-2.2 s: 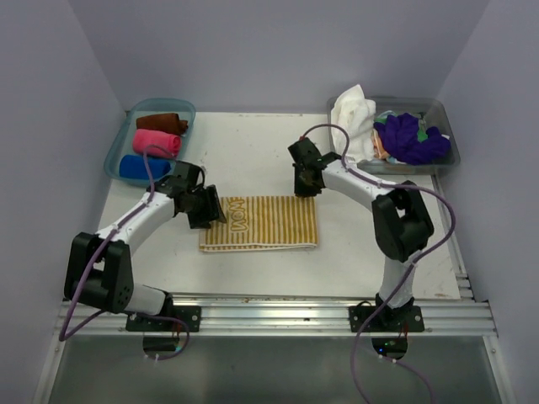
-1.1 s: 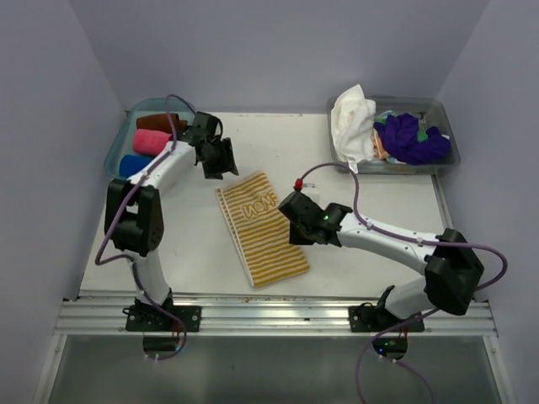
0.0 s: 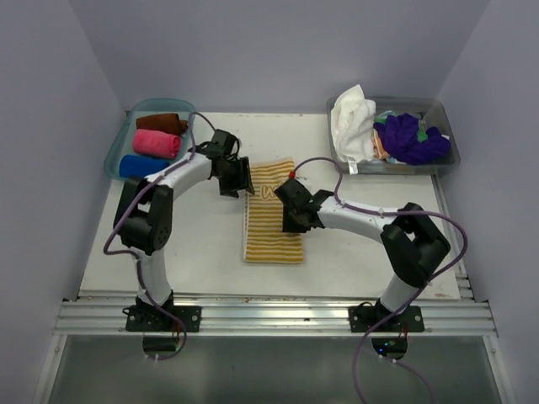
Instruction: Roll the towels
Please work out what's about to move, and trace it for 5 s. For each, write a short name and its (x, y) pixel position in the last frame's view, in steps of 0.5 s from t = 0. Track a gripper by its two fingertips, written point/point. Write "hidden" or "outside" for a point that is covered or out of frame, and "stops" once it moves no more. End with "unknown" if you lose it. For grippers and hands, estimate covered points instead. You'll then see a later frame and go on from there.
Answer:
yellow and white striped towel: (273, 212) (273, 212) (273, 213) (274, 214) (274, 214) (274, 214) (272, 211) (273, 205) (274, 200) stops
robot's left gripper: (239, 195)/(254, 192) (248, 238)/(262, 236) (243, 248)/(256, 247) (240, 265)/(251, 265) (246, 264)/(250, 264) (248, 264)/(248, 264) (250, 257)/(250, 257) (256, 233)/(256, 233) (252, 223)/(252, 223) (240, 220)/(251, 217) (260, 214)/(262, 214)
robot's right gripper: (285, 229)/(290, 230) (291, 251)/(295, 250) (292, 251)/(299, 251) (298, 262)/(310, 262) (295, 264)/(302, 263) (298, 266)/(299, 265) (296, 250)/(296, 250) (301, 233)/(301, 233) (300, 222)/(300, 222) (295, 215)/(306, 216) (295, 212)/(298, 212)

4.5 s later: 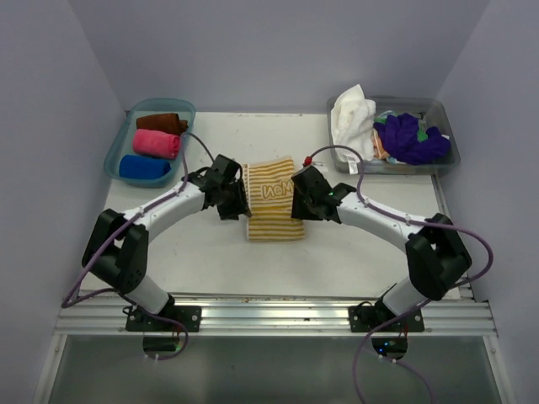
yellow and white striped towel: (274, 200) (273, 200) (272, 200) (277, 211) (279, 221) (278, 220) (279, 219) (281, 218) (280, 220) (277, 223) (276, 224)
robot's left gripper: (240, 218)/(251, 215) (260, 215)/(262, 215) (259, 214)/(260, 214) (256, 214)/(258, 214) (253, 215)/(260, 214) (235, 198)/(259, 195) (194, 196)/(217, 186) (192, 217)/(215, 206) (205, 233)/(225, 221) (226, 240)/(244, 229) (233, 232)/(247, 221)
robot's right gripper: (295, 214)/(306, 214) (295, 212)/(298, 212) (291, 212)/(293, 212) (274, 241)/(277, 241) (268, 247)/(276, 245) (262, 233)/(276, 228) (241, 246)/(256, 234) (247, 250)/(258, 240) (253, 245)/(254, 245) (253, 250)/(253, 250) (251, 251)/(251, 250)

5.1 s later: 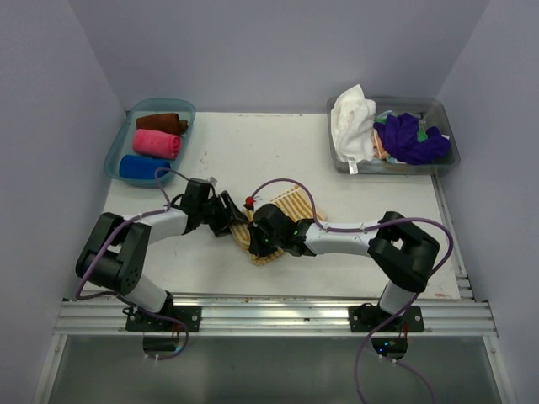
robot's left gripper: (237, 229)/(248, 221) (243, 227)/(243, 226) (242, 229)/(242, 228) (238, 230)/(238, 229) (223, 237)/(235, 228) (223, 232)/(234, 223) (235, 221)/(244, 215) (250, 222)/(259, 217) (260, 222)/(268, 219) stops
robot's right gripper: (251, 250)/(251, 250) (246, 250)/(257, 244) (231, 252)/(247, 238) (242, 246)/(242, 246) (240, 245)/(240, 245) (247, 240)/(247, 240) (250, 238)/(250, 238) (254, 241)/(254, 241) (260, 238)/(262, 242) (266, 225)/(276, 226) (249, 244)/(262, 236)

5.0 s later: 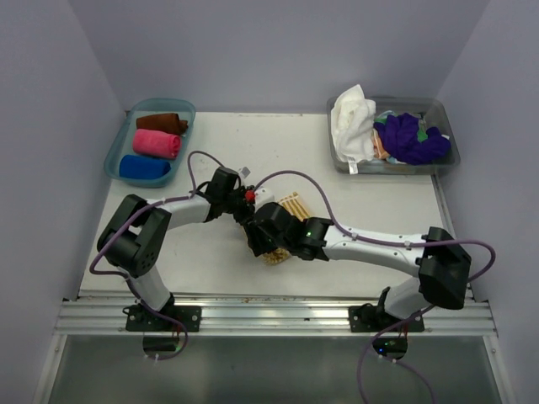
robot's left gripper: (264, 222)/(270, 219) (264, 222)/(270, 219) (264, 223)/(270, 220) (263, 223)/(273, 219) (256, 215)/(277, 209) (221, 209)/(243, 197) (235, 238)/(253, 224) (246, 234)/(261, 219) (258, 231)/(265, 225) (255, 233)/(271, 218) (255, 234)/(271, 218)
robot's right gripper: (250, 243)/(263, 235) (255, 253)/(271, 239) (258, 259)/(273, 243) (268, 251)/(271, 248) stops

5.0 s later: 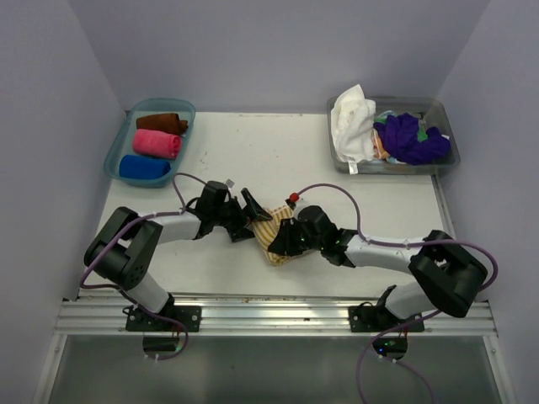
robot's right gripper: (269, 249)/(272, 249) (267, 248)/(268, 249) (267, 246)/(270, 251) (259, 241)/(279, 241) (256, 256)/(280, 243) (263, 247)/(289, 234) (256, 255)/(274, 247) (266, 254)/(268, 254) (262, 251)/(278, 252) (246, 250)/(268, 237) (246, 262)/(262, 242)

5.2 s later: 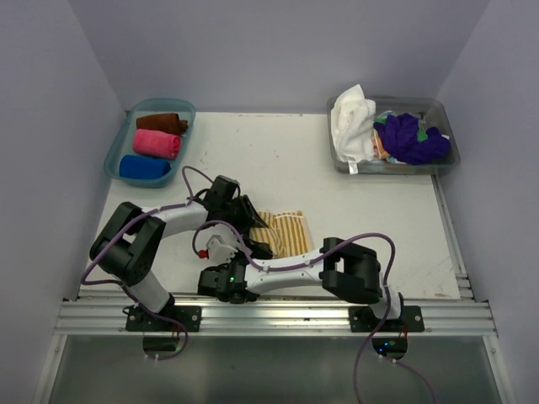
yellow and white striped towel: (282, 239) (283, 238) (285, 234) (289, 231) (287, 228) (287, 227) (287, 228) (282, 228) (277, 228) stops
robot's left gripper: (260, 233)/(267, 227) (260, 233)/(267, 227) (259, 234)/(268, 227) (253, 237)/(273, 222) (255, 227)/(275, 212) (257, 228)/(276, 214) (266, 228)/(281, 217) (270, 223)/(274, 220) (257, 230)/(262, 227) stops
robot's right gripper: (251, 262)/(265, 243) (260, 257)/(275, 242) (271, 253)/(280, 245) (280, 249)/(289, 245) (276, 244)/(284, 242) (279, 242)/(286, 242) (278, 244)/(283, 245) (277, 240)/(295, 243) (263, 243)/(286, 231) (258, 258)/(276, 238) (264, 256)/(280, 238)

